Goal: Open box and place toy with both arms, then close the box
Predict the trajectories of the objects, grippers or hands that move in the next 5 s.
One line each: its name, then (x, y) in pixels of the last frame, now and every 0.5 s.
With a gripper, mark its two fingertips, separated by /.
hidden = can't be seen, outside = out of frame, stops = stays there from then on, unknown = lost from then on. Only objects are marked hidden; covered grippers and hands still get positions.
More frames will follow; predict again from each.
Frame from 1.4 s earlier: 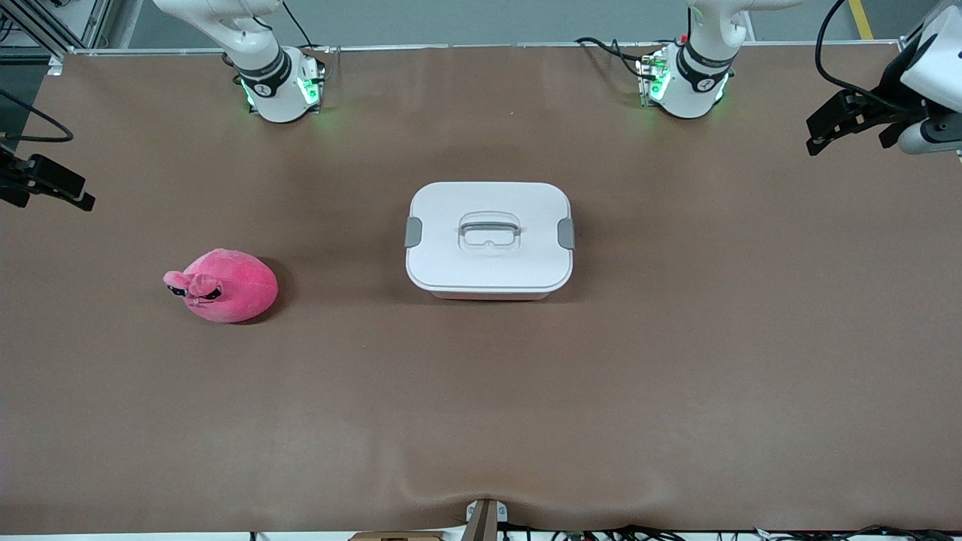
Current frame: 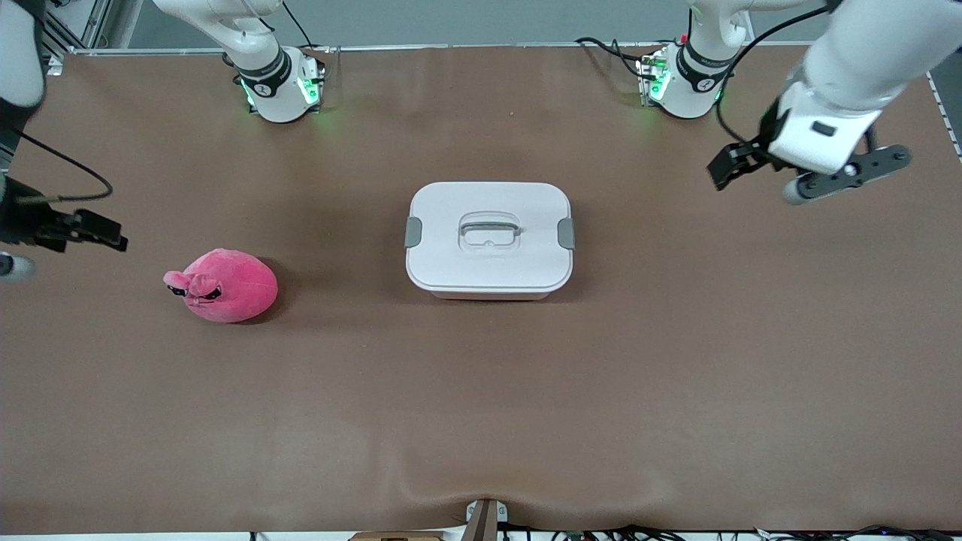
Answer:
pink plush toy: (225, 286) (225, 286) (225, 286) (225, 286) (227, 286) (228, 285) (226, 283) (220, 282) (213, 280) (252, 276) (304, 260)
white box lid with handle: (489, 236) (489, 236) (489, 236) (489, 236) (489, 236) (489, 236) (489, 238) (489, 243) (490, 248) (515, 254) (569, 265)
robot's left gripper: (718, 186)/(770, 168) (607, 221)/(643, 191) (537, 238)/(560, 202) (512, 243)/(524, 208) (499, 243)/(505, 210) (494, 241)/(497, 216) (489, 237)/(490, 220) (490, 233)/(490, 230) (491, 241)/(491, 238) (507, 243)/(507, 240) (584, 260)/(585, 256)
robot's right gripper: (66, 247)/(123, 246) (120, 280)/(166, 281) (162, 289)/(202, 290) (173, 286)/(204, 287) (186, 285)/(208, 285) (201, 283)/(203, 283) (191, 276)/(193, 276) (172, 271)/(174, 271) (167, 264)/(170, 264) (217, 261)/(219, 260) (268, 243)/(270, 242)

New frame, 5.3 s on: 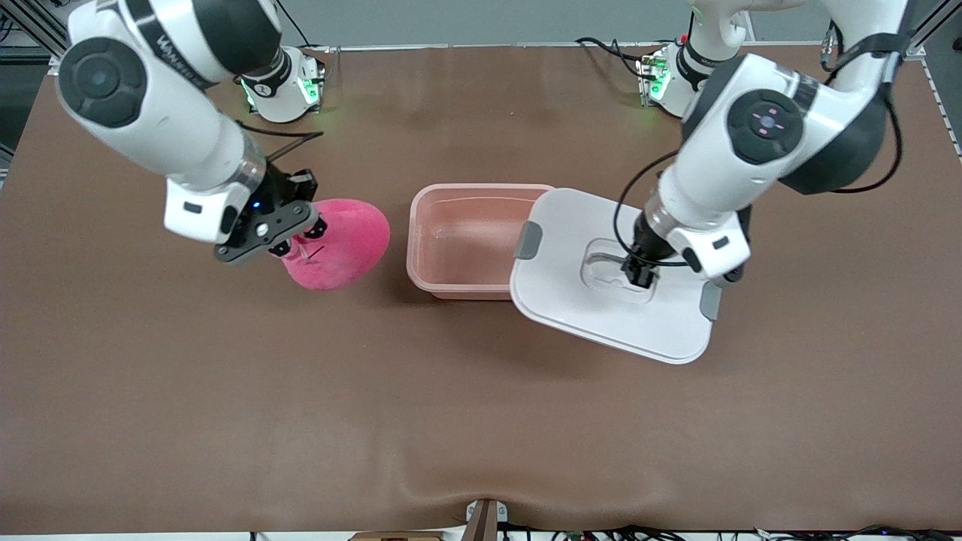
pink plush toy: (335, 243) (383, 220) (433, 197) (445, 213) (440, 228) (435, 239) (434, 239) (459, 239) (501, 246) (502, 246) hidden
white box lid with handle: (615, 275) (659, 280) (701, 281) (723, 275) (724, 267) (720, 259) (716, 255) (712, 255) (676, 249) (597, 246) (528, 246)
robot's left gripper: (624, 269)/(625, 266) (688, 284)/(689, 281) (718, 282)/(720, 279) (744, 276)/(746, 274) (747, 273)/(750, 271) (740, 263)/(743, 261) (736, 259)/(739, 257) (736, 259)/(739, 256) (696, 251)/(698, 249) (603, 243)/(604, 240) (531, 242)/(531, 239)
robot's right gripper: (298, 220)/(300, 219) (342, 192)/(344, 190) (422, 156)/(423, 154) (435, 167)/(435, 164) (432, 189)/(432, 187) (432, 201)/(432, 199) (432, 204)/(431, 201) (435, 217)/(429, 192) (382, 238)/(383, 190) (260, 249)/(296, 203) (149, 260)/(206, 221)

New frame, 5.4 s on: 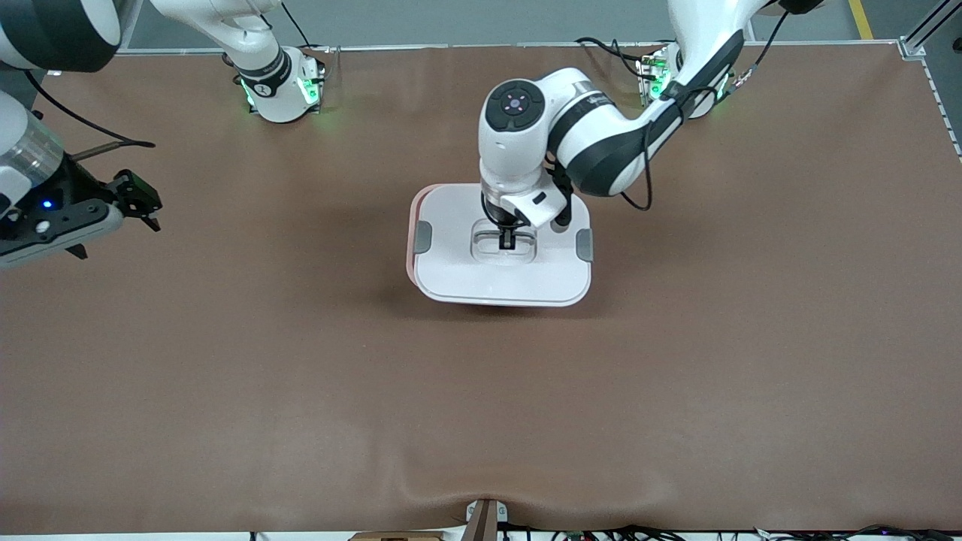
robot's left gripper: (505, 238)/(505, 235) (493, 235)/(493, 232) (485, 228)/(485, 226) (489, 232)/(489, 229) (489, 233)/(489, 230) (490, 234)/(490, 231) (497, 249)/(497, 230) (545, 278)/(558, 235) (623, 280)/(650, 237) (705, 251)/(746, 214) (795, 200)/(853, 177)
robot's right gripper: (86, 251)/(153, 227) (61, 225)/(120, 217) (55, 220)/(115, 214) (51, 221)/(112, 215) (39, 219)/(99, 215) (37, 220)/(98, 213) (36, 220)/(98, 212) (28, 216)/(89, 210) (23, 216)/(84, 209) (29, 217)/(91, 209) (44, 214)/(104, 206)

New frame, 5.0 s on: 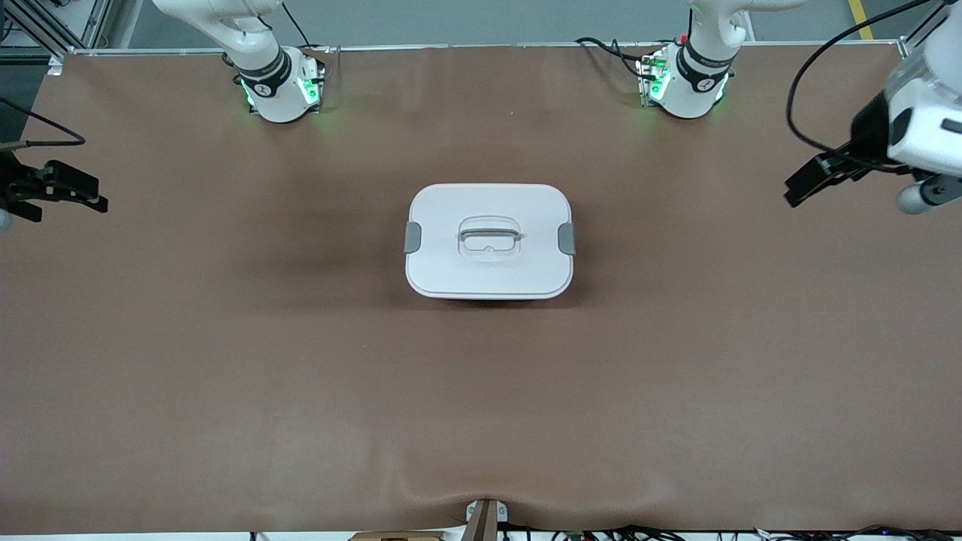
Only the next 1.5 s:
robot's left gripper: (789, 203)/(844, 179) (830, 175)/(897, 166) (821, 171)/(889, 165) (816, 176)/(884, 169)

